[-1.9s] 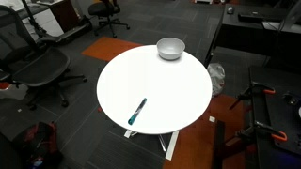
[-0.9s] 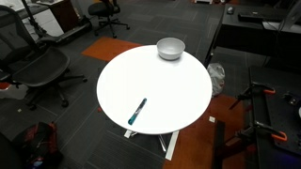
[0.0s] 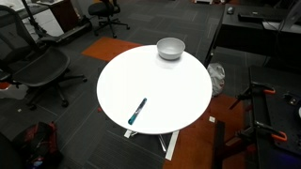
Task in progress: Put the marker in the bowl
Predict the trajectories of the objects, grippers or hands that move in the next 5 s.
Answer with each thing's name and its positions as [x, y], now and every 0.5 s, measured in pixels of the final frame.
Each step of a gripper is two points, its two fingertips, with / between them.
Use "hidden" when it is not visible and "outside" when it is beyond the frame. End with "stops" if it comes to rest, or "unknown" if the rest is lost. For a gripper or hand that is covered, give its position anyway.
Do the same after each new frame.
gripper: outside outside [136, 13]/[168, 32] [131, 44]/[162, 63] [135, 69]/[162, 85] [137, 73]/[163, 89] [135, 78]/[161, 93] [134, 82]/[158, 94] [131, 88]/[153, 98] [130, 94]/[151, 104] [131, 99]/[151, 107]

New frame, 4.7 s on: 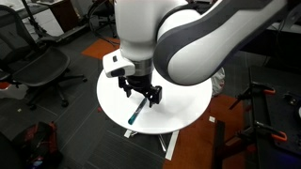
teal marker: [138, 111] [138, 111] [138, 111] [138, 111] [138, 111] [138, 111] [140, 106] [153, 86] [165, 67] [170, 57] [175, 48]
gripper: [130, 96]/[151, 105] [131, 99]/[150, 108] [131, 101]/[149, 110] [132, 103]/[149, 111] [134, 106]/[145, 112] [137, 109]/[140, 110] [139, 105]/[142, 106] [151, 83]/[153, 85] [166, 65]/[168, 67] [175, 53]/[175, 56] [179, 45]/[179, 47]

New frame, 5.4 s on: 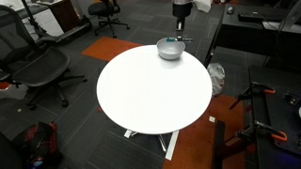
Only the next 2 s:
teal marker: [180, 40] [176, 44] [172, 47] [170, 50] [170, 51]
gripper: [180, 39]/[180, 41] [178, 36]/[178, 37] [174, 39]/[173, 41] [172, 33]/[169, 41] [171, 21]/[168, 31]

